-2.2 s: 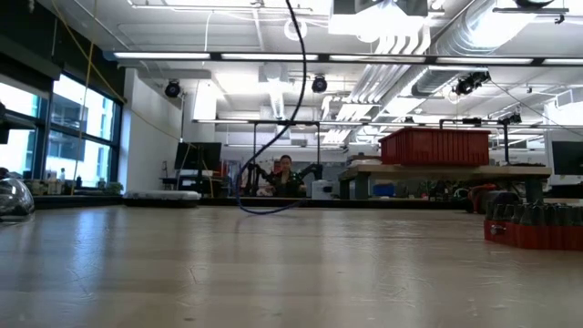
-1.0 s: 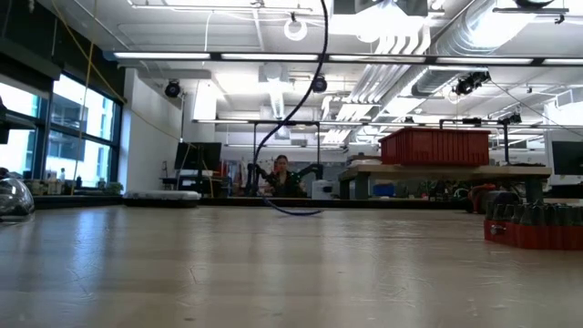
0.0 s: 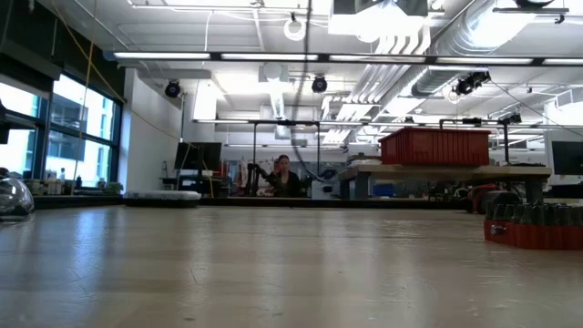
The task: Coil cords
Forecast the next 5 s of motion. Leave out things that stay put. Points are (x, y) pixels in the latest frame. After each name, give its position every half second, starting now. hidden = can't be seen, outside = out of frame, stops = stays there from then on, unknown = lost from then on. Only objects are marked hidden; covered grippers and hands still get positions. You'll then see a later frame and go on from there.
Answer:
dark blue cable: (300, 100) (355, 7) (424, 64) (368, 75) (391, 68) (374, 76) (375, 77) (392, 73) (371, 81) (388, 79) (365, 79)

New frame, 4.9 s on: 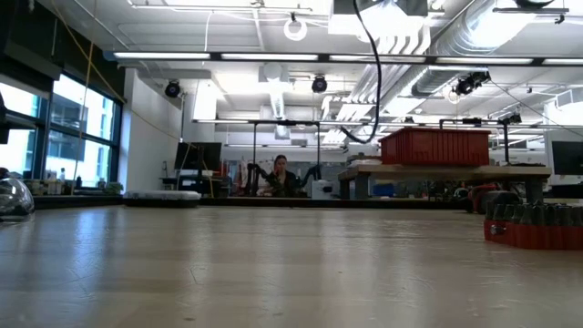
dark blue cable: (374, 82) (327, 65) (280, 47) (243, 26) (206, 5) hidden (204, 1) hidden hidden (239, 8) hidden

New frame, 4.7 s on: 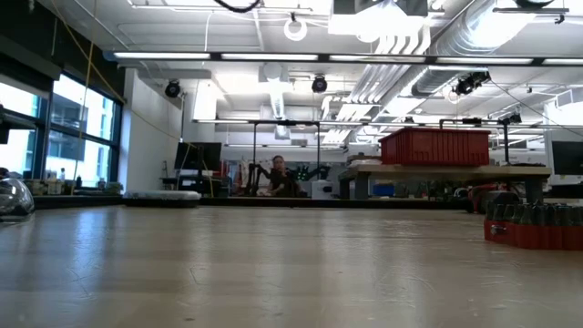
dark blue cable: (239, 8) hidden (268, 26) (259, 21) (242, 14) (221, 5) (210, 9) (205, 23) (249, 35) (293, 48) (334, 55)

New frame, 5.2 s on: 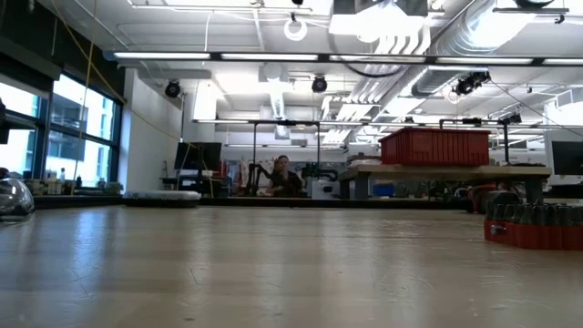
dark blue cable: (350, 56) (387, 53) (345, 59) (357, 53) (349, 56) (356, 55) (365, 55) (367, 55) (372, 54) (356, 40) (310, 14)

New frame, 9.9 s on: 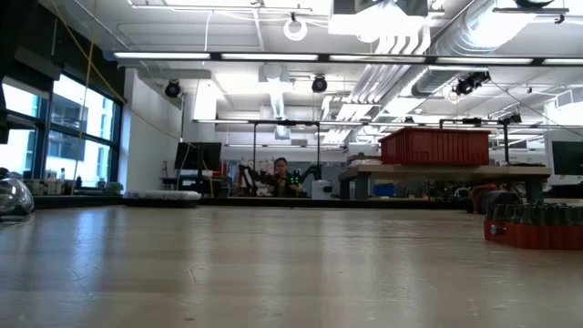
dark blue cable: hidden hidden hidden (370, 20) hidden (331, 43) (301, 40) (289, 33) (312, 50) (320, 47) (329, 46)

